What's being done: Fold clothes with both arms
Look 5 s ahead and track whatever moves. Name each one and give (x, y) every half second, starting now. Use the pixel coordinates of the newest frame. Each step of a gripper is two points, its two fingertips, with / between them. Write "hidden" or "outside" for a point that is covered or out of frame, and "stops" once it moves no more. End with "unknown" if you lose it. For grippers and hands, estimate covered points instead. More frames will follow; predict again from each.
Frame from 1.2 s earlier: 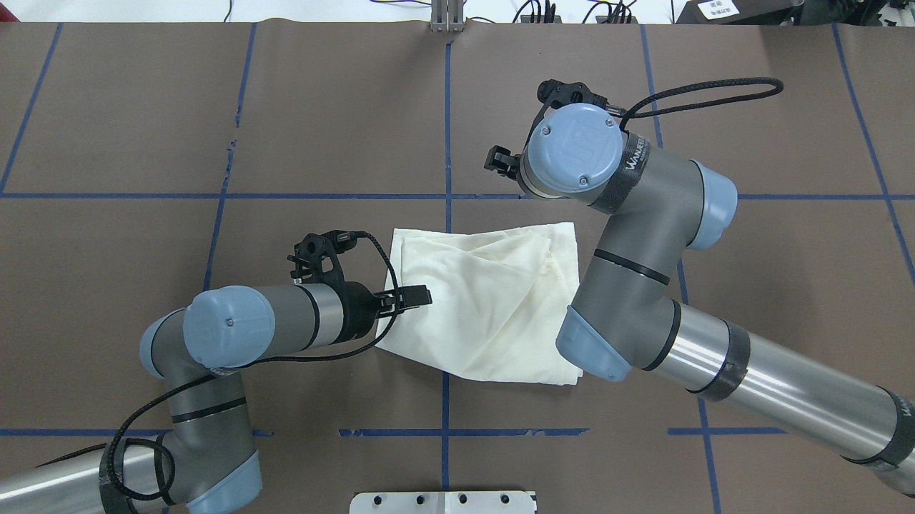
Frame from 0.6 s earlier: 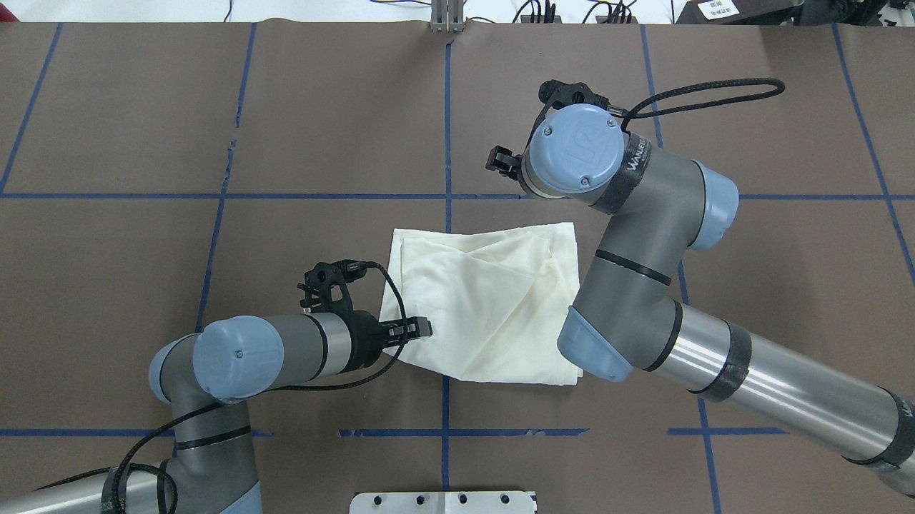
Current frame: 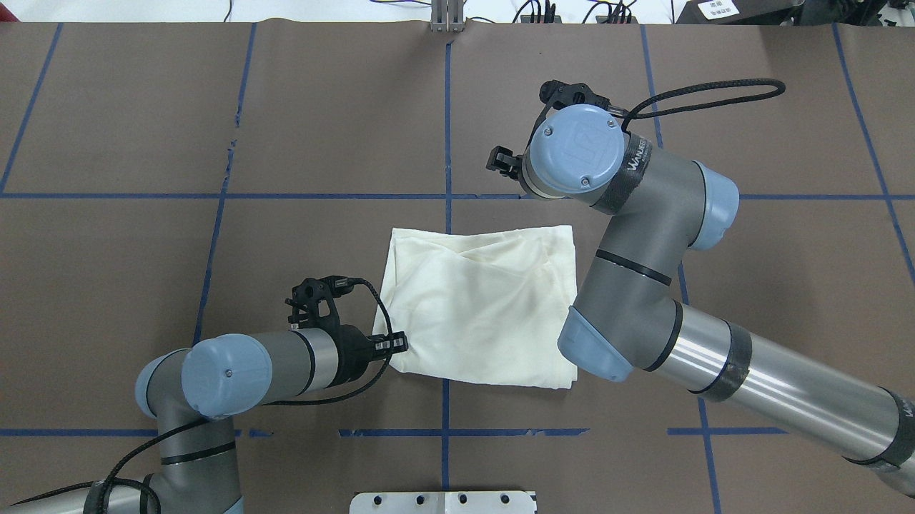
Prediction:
robot's left gripper: (405, 342)/(407, 342) (391, 345)/(392, 345) (372, 332)/(403, 327) (389, 328)/(433, 316) (376, 334)/(419, 323) (369, 336)/(413, 326) (339, 305)/(383, 299) (195, 237)/(242, 250) outside/(43, 213) outside outside
robot's right gripper: (508, 172)/(561, 190) (511, 173)/(563, 191) (511, 173)/(563, 192) (511, 174)/(564, 192) (511, 174)/(564, 192) (512, 175)/(564, 193) (526, 168)/(582, 181) (664, 152)/(722, 149) (893, 164)/outside outside outside

